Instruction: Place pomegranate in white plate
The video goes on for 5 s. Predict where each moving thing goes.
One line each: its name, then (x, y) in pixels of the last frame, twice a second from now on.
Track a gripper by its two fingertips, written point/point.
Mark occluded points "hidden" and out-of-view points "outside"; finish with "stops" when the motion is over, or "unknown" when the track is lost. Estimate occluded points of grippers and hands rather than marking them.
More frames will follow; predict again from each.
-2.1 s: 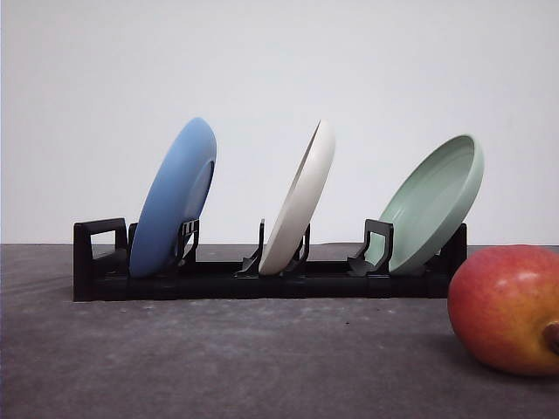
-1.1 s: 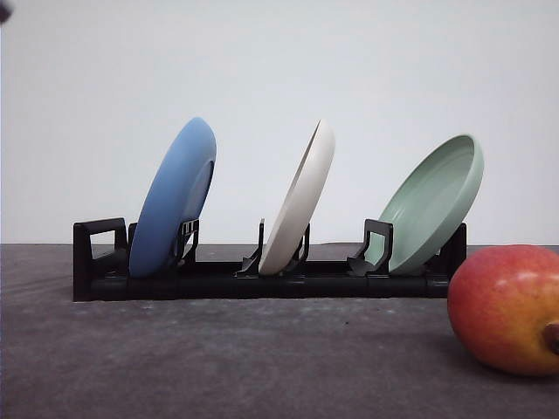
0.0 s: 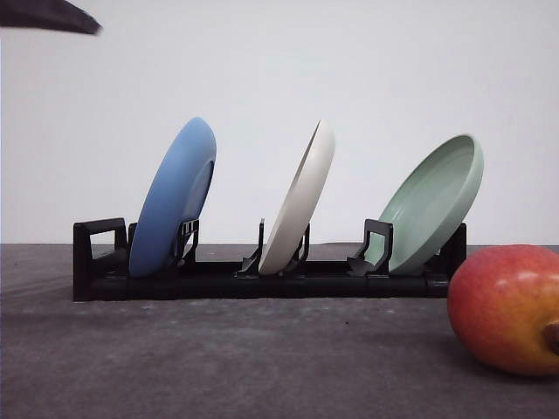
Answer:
white plate: (298, 197) (298, 197) (298, 197) (299, 194) (301, 187) (317, 130) (303, 47) (249, 60) (227, 185) (216, 313) (214, 346)
robot's left gripper: (107, 19)/outside (239, 83)/(282, 34) (317, 143)/(368, 118) (337, 166)/(348, 163) (349, 163)/(350, 162) (377, 84)/(378, 83) outside outside (320, 204)/(321, 205) (319, 347)/(322, 351) (260, 317)/outside

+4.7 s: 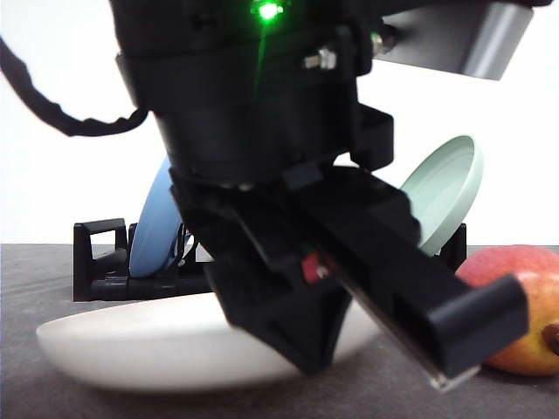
white plate: (214, 340) (215, 351) (215, 355) stops
red pomegranate: (515, 310) (515, 310) (515, 310) (515, 310) (515, 310) (404, 228) (238, 307) (235, 306) stops
robot's left gripper: (298, 349)/(325, 392) (233, 274)/(302, 355) (146, 22)/outside outside outside outside outside outside outside outside outside
robot's right gripper: outside outside (491, 93)/(557, 149) (465, 253)/(543, 283) (461, 339)/(527, 357) (350, 257)/(401, 274) (177, 339)/(240, 347) (145, 344)/(248, 355) (213, 94)/(295, 147) outside outside

